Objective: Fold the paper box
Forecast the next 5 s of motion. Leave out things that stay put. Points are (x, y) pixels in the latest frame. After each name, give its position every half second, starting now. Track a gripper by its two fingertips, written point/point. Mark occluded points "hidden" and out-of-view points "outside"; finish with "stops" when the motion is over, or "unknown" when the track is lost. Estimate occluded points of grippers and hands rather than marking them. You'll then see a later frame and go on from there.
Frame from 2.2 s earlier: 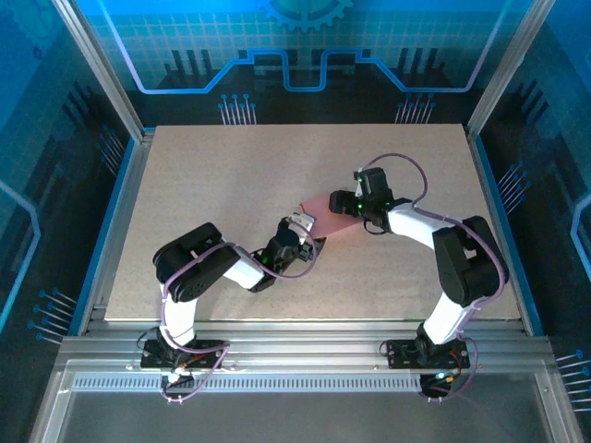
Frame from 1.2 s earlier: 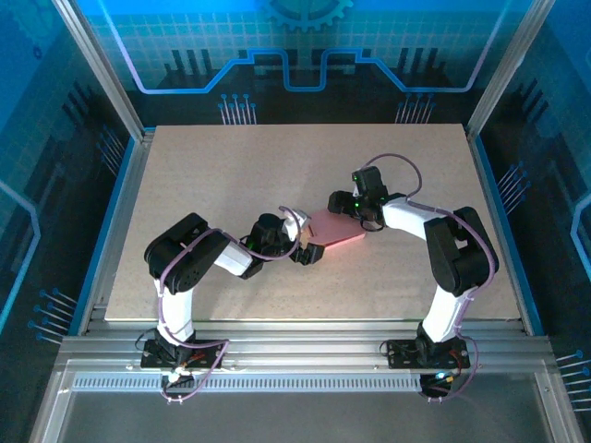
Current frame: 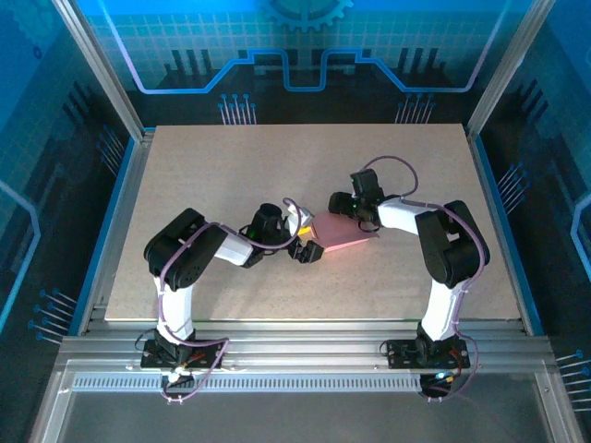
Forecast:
robot's left gripper: (310, 230)/(325, 248) (310, 233)/(322, 252) (311, 238)/(319, 258) (304, 247)/(318, 257) (305, 245)/(322, 236) (315, 248)/(327, 239) (314, 225)/(323, 218) (304, 217)/(323, 208) (303, 219)/(321, 213) (305, 209)/(320, 203) (299, 227)/(311, 221)
robot's right gripper: (334, 204)/(355, 209) (334, 204)/(356, 209) (334, 204)/(356, 209) (333, 205)/(355, 209) (334, 203)/(356, 208) (348, 208)/(367, 212) (350, 221)/(366, 224) (354, 220)/(373, 227) (351, 223)/(369, 231) stops

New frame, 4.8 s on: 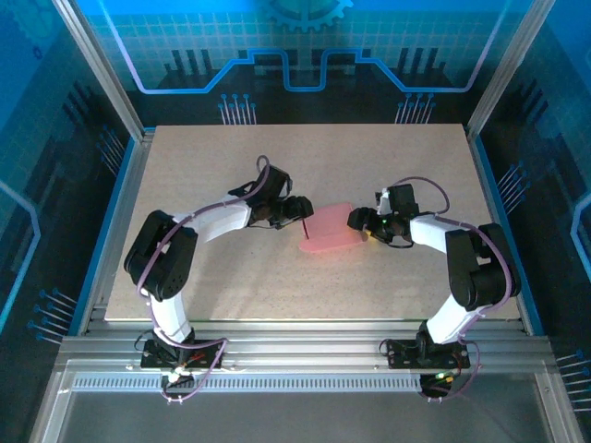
robot's left gripper: (295, 220)/(310, 214) (301, 232)/(312, 227) (306, 230)/(316, 226) (299, 231)/(316, 224) (300, 232)/(310, 228) (300, 232)/(308, 228) (299, 232)/(306, 228) (298, 232)/(304, 228) (296, 232)/(302, 228) (294, 232)/(300, 227) (290, 229)/(302, 221)
robot's right gripper: (349, 222)/(366, 230) (346, 224)/(363, 232) (345, 223)/(362, 231) (345, 223)/(362, 231) (345, 221)/(360, 231) (346, 218)/(360, 230) (347, 217)/(358, 230) (345, 218)/(356, 229) (335, 220)/(346, 230) (336, 220)/(341, 227) (338, 218)/(342, 224)

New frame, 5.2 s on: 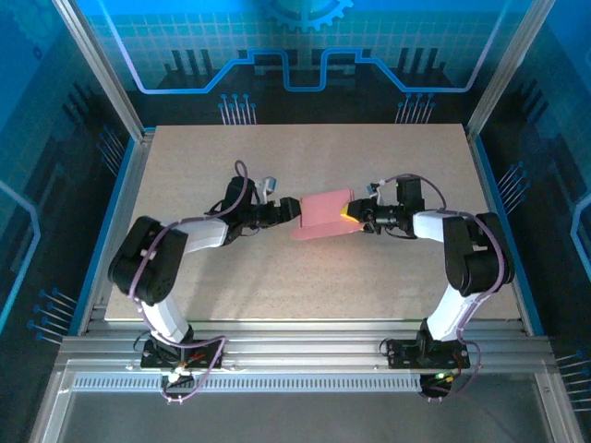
pink paper box: (328, 215) (341, 200) (349, 195) (348, 195) (348, 194) (347, 194) (346, 194) (338, 202) (330, 210) (326, 229) (327, 233)
robot's left gripper: (284, 215)/(301, 209) (269, 176)/(293, 198) (293, 181)/(304, 209) (313, 193)/(317, 214) (322, 197)/(325, 214) (323, 200)/(325, 211) (323, 201)/(325, 211) (320, 208)/(323, 220) (308, 215)/(312, 228) (301, 230)/(303, 243) (303, 234)/(304, 246)
robot's right gripper: (341, 213)/(345, 219) (356, 201)/(359, 207) (365, 195)/(368, 201) (366, 195)/(368, 201) (364, 196)/(365, 202) (363, 197)/(364, 203) (362, 193)/(365, 206) (382, 179)/(396, 186) (375, 194)/(400, 181) (355, 215)/(367, 189) (349, 219)/(353, 204)

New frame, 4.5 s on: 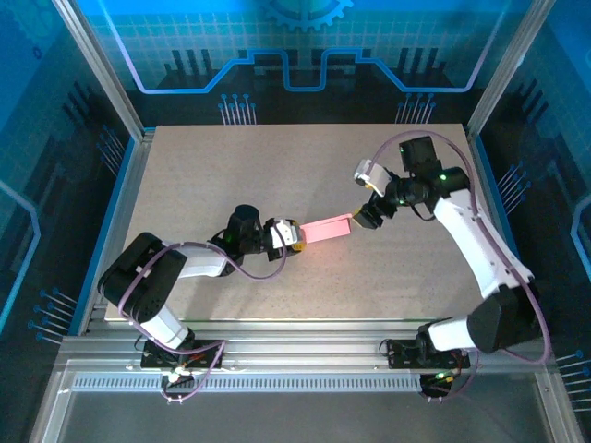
robot's left gripper: (301, 230)/(303, 243) (303, 234)/(304, 246) (303, 234)/(305, 246) (304, 232)/(305, 244) (304, 231)/(306, 242) (306, 230)/(308, 241) (308, 228)/(311, 239) (309, 227)/(312, 237) (307, 218)/(316, 236) (298, 209)/(315, 233) (290, 197)/(310, 213)
robot's right gripper: (354, 215)/(367, 189) (349, 219)/(353, 204) (351, 221)/(353, 214) (352, 217)/(352, 217) (351, 213)/(351, 213) (353, 214)/(354, 214) (355, 213)/(355, 213) stops

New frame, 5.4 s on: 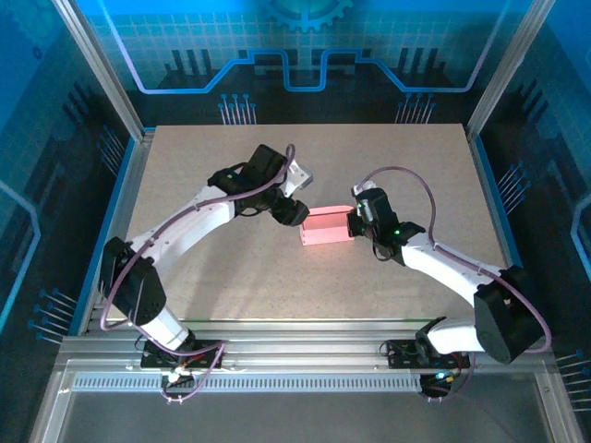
pink paper box: (327, 225) (327, 225) (326, 224) (325, 224) (325, 222) (326, 219) (324, 219) (323, 219) (322, 219) (322, 215) (321, 212)
robot's left gripper: (290, 201)/(304, 214) (295, 207)/(302, 216) (301, 206)/(305, 211) (302, 210)/(303, 210) (303, 207)/(303, 207) (305, 201)/(305, 201) (303, 201)/(303, 201) (302, 198)/(302, 198) (301, 200)/(301, 200) (300, 203)/(300, 203) (302, 197)/(302, 197)

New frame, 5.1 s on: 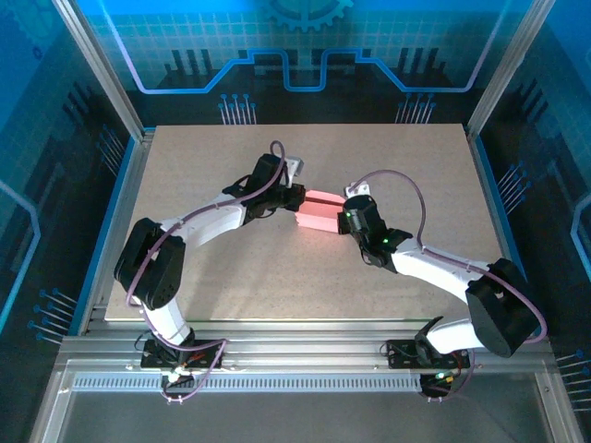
pink paper box: (321, 211) (319, 210) (317, 209) (313, 208) (310, 207) (307, 208) (305, 209) (306, 206) stops
robot's left gripper: (303, 194)/(303, 194) (297, 189)/(307, 192) (289, 189)/(302, 194) (276, 180)/(299, 186) (268, 205)/(286, 208) (270, 222)/(286, 225) (278, 227)/(287, 228) (282, 227)/(289, 227) (281, 226)/(289, 226) stops
robot's right gripper: (349, 206)/(349, 206) (347, 205)/(347, 205) (344, 206)/(344, 206) (345, 204)/(345, 204) (341, 199)/(341, 198) (336, 196)/(337, 196) (331, 196)/(331, 196) (332, 193)/(332, 193) (330, 190)/(330, 189) (332, 193)/(332, 193) (334, 193)/(334, 193)

